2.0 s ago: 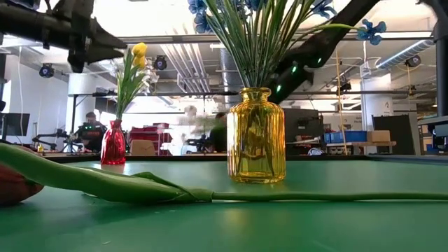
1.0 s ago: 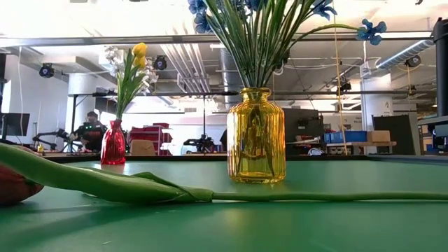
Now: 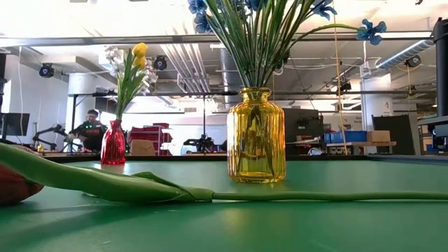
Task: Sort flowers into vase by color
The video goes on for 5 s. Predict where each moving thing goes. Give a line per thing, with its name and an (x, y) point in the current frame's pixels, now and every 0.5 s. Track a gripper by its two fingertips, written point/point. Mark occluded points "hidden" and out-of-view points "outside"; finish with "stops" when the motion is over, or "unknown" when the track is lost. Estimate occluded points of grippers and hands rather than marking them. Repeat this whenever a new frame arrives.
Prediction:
white flower sprig: hidden hidden hidden hidden hidden (129, 31) (113, 42) (114, 47) (116, 54) (116, 63) (118, 69)
robot's left gripper: outside outside outside outside outside (135, 33)/(135, 33) (116, 43)/(116, 43) (117, 46)/(117, 46) (116, 52)/(116, 52) (117, 58)/(117, 58) (119, 69)/(119, 69)

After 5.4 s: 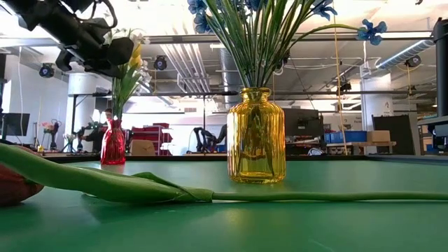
robot's left gripper: (120, 76)/(120, 76) (117, 81)/(121, 81) (110, 88)/(122, 86) (109, 86)/(121, 82) (102, 84)/(113, 76) (90, 72)/(98, 60) (91, 66)/(91, 47) (93, 11)/outside outside outside outside

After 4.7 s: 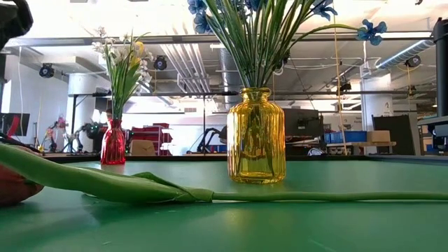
red tulip with long green stem: (168, 189) (168, 189) (168, 189) (168, 189) (166, 188) (155, 184) (130, 76) hidden hidden hidden hidden
robot's right gripper: outside outside (216, 90)/(236, 94) (213, 221)/(229, 188) (201, 221)/(215, 200) (197, 226)/(197, 225) (142, 107)/(143, 107) outside outside outside outside

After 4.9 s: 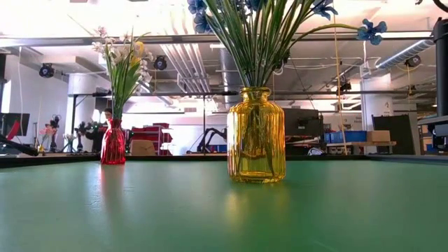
red tulip with long green stem: hidden hidden hidden hidden hidden hidden hidden hidden (242, 8) (242, 17) (241, 28)

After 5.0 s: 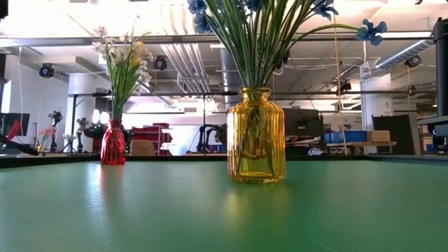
red tulip with long green stem: (241, 28) (237, 41) (236, 47) (234, 52) stops

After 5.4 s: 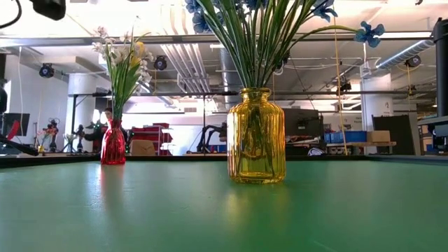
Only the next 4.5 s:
robot's left gripper: outside outside (92, 13)/(92, 13) (98, 42)/(98, 42) (98, 47)/(98, 47) (100, 50)/(100, 50) (101, 65)/(101, 65) (101, 73)/(101, 73) (102, 79)/(102, 79) (102, 82)/(102, 82)
robot's right gripper: outside outside outside outside/(326, 6) (357, 33)/(341, 48) (366, 39)/(352, 45) (364, 57)/(351, 62) stops

